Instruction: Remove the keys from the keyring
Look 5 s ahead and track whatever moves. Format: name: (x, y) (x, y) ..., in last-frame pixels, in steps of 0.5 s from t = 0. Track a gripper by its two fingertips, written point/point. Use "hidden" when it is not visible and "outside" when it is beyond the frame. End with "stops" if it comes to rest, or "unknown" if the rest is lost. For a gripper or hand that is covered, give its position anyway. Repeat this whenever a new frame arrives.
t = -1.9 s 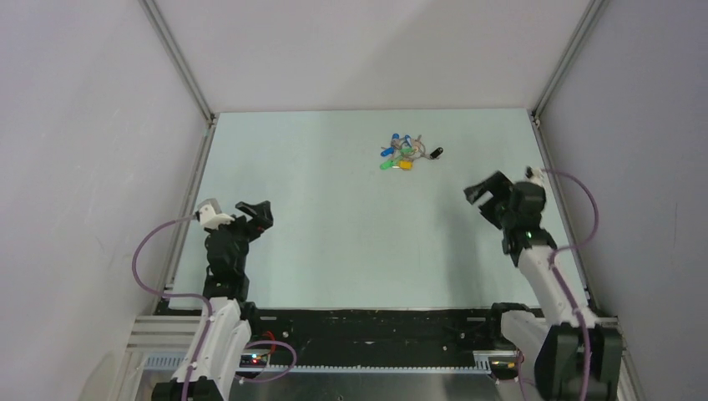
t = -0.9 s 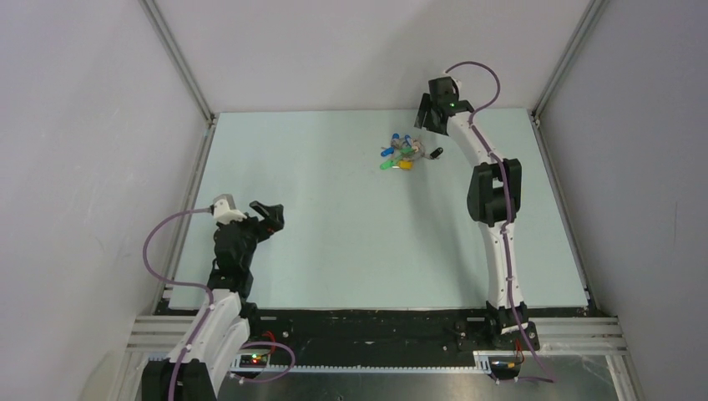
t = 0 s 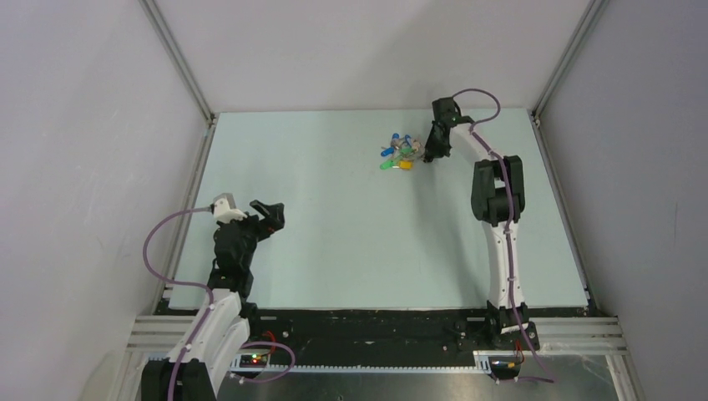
metal keyring with coloured keys: (405, 152) (398, 183) (394, 218) (394, 218) (394, 218) (394, 217) (381, 223) (363, 224) (361, 223) (361, 223) (354, 215)
key with black tag: (431, 156) (407, 199) (381, 243) (381, 244) (381, 244) (381, 243) (371, 246) (359, 245) (358, 245) (358, 245) (358, 230)
robot's left gripper: (257, 215)/(280, 204) (279, 210)/(303, 204) (307, 209)/(333, 213) (350, 201)/(371, 210) (368, 214)/(385, 220) (375, 221)/(377, 222) (364, 227)/(364, 227) (361, 212)/(361, 212) (328, 208)/(348, 213) (328, 222)/(337, 223) (339, 207)/(339, 207)
robot's right gripper: (430, 156)/(431, 156) (406, 194)/(410, 194) (401, 193)/(419, 193) (419, 213)/(432, 214) (414, 214)/(427, 215) (419, 215)/(432, 216) (414, 218)/(429, 218) (391, 222)/(405, 219) (388, 216)/(403, 211) (389, 213)/(404, 208) (394, 206)/(408, 201)

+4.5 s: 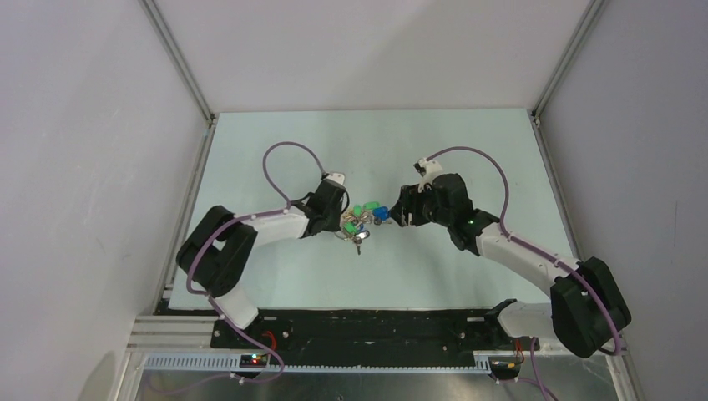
metal keyring with coloured keys: (361, 223) (353, 214) (353, 201) (379, 217) (380, 218) (383, 215) (390, 202) (392, 199) (392, 199) (397, 199) (401, 206)
key with black tag: (358, 245) (358, 228) (364, 203) (381, 245) (375, 237) (378, 233) (381, 221) (382, 218) (382, 218) (382, 215) (380, 224)
robot's left gripper: (330, 221)/(336, 222) (339, 205)/(339, 205) (343, 189)/(343, 189) (368, 204)/(368, 204) (370, 208)/(370, 208) (349, 186)/(370, 213) (351, 207)/(370, 233) (368, 211)/(380, 234) (376, 214)/(383, 227) (373, 218)/(373, 218) (375, 224)/(375, 224)
robot's right gripper: (389, 212)/(405, 208) (394, 206)/(408, 201) (391, 196)/(404, 179) (386, 204)/(396, 185) (377, 214)/(379, 205) (381, 203)/(381, 203) (393, 182)/(393, 182) (394, 182)/(394, 182) (394, 182)/(394, 182) (411, 180)/(411, 180) (407, 193)/(407, 193)

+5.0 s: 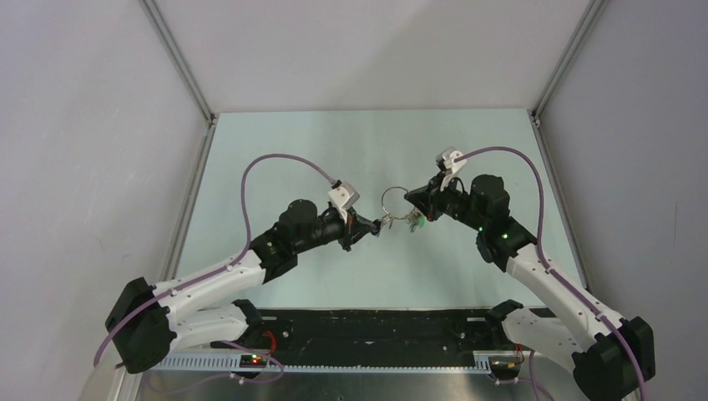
key with black tag: (379, 225) (389, 237) (392, 233) stops
robot's left gripper: (375, 225)/(375, 225) (372, 229)/(372, 229) (371, 224)/(378, 237) (384, 219)/(390, 234) (393, 223)/(394, 225) (384, 227)/(387, 234) (384, 226)/(390, 239) (392, 227)/(394, 232) (385, 232)/(385, 232) stops

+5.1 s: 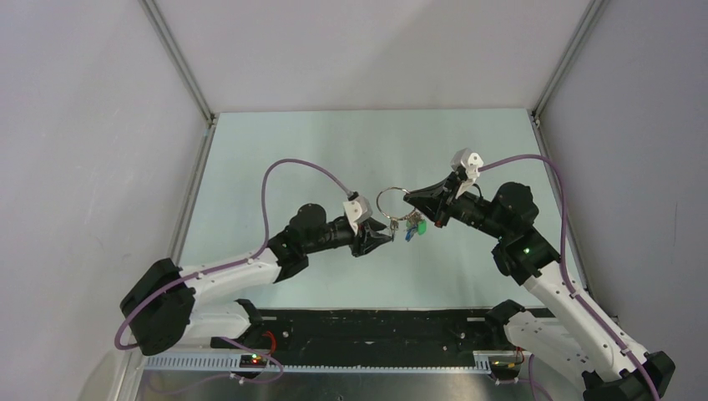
metal keyring with coloured keys: (399, 210) (399, 211) (398, 212) (399, 213) (384, 234) (355, 262) (361, 258) (376, 259) (375, 256) (371, 253) (358, 251)
key with black tag: (393, 229) (392, 231) (393, 231) (392, 229) (380, 245) (355, 269) (359, 262) (376, 262) (373, 257) (371, 254) (357, 249)
robot's left gripper: (387, 227)/(391, 237) (390, 230)/(393, 238) (389, 229)/(390, 230) (381, 227)/(381, 227) (373, 231)/(373, 231) (368, 237)/(368, 237) (370, 237)/(370, 237) (370, 235)/(370, 235) (368, 233)/(368, 233) (370, 232)/(370, 232) (362, 232)/(362, 232)
robot's right gripper: (405, 194)/(405, 194) (404, 195)/(404, 195) (404, 196)/(404, 196) (405, 197)/(405, 197) (400, 205)/(405, 200) (381, 241)/(383, 230) (374, 243)/(376, 232) (371, 239)/(372, 234) (373, 235)/(373, 235) (379, 231)/(379, 231) (374, 230)/(379, 218)

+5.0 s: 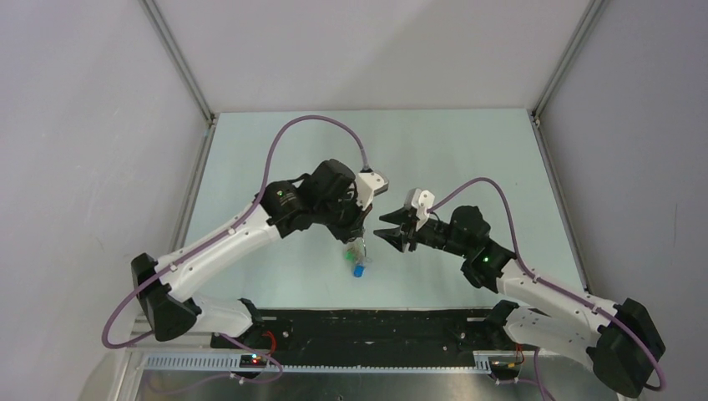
metal keyring with coloured keys: (357, 250) (354, 244) (361, 231) (365, 239) (358, 234) (366, 233) (360, 236) stops
key with black tag: (356, 248) (350, 231) (351, 221) stops
robot's left gripper: (361, 233)/(361, 233) (354, 222)/(354, 222) (358, 215)/(358, 215) stops
robot's right gripper: (374, 230)/(379, 218) (373, 235)/(381, 218) (370, 229)/(376, 211) (360, 228)/(364, 209) (356, 226)/(361, 208) (356, 221)/(360, 210) (356, 215)/(357, 212) (355, 217)/(358, 210) (354, 216)/(358, 207) stops

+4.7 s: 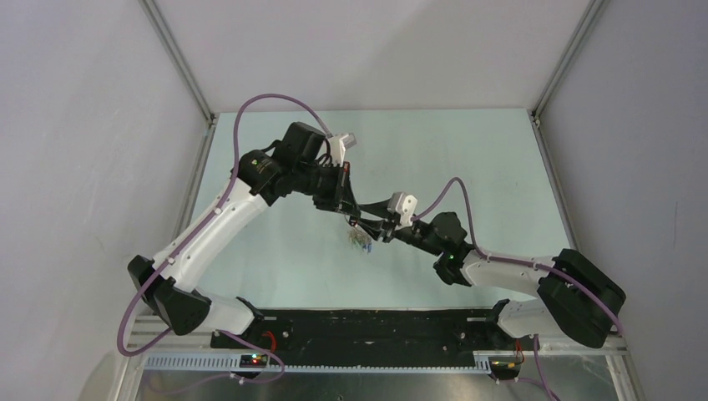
metal keyring with coloured keys: (358, 231) (360, 230) (361, 230) (366, 224) (368, 223) (370, 223) (396, 213) (410, 212) (396, 218) stops
key with black tag: (353, 220) (352, 220) (351, 219) (351, 219) (353, 217) (358, 232) (339, 222) hidden hidden hidden hidden
robot's left gripper: (359, 213)/(359, 213) (359, 213)/(359, 213) (357, 211)/(357, 211) (357, 211)/(357, 211) (359, 211)/(359, 211) (364, 225)/(364, 225) (343, 218)/(343, 218) (310, 186)/(336, 180) (334, 182)/(354, 193) (369, 194)/(378, 215) (385, 212)/(385, 212)
robot's right gripper: (350, 215)/(355, 205) (350, 213)/(352, 208) (352, 211)/(353, 209) (359, 203)/(360, 202) (360, 201)/(362, 200) (364, 198)/(366, 197) (394, 188)/(396, 188) (414, 190)/(415, 189) (395, 195)/(396, 194) (385, 208)/(385, 207) (385, 207)/(386, 202)

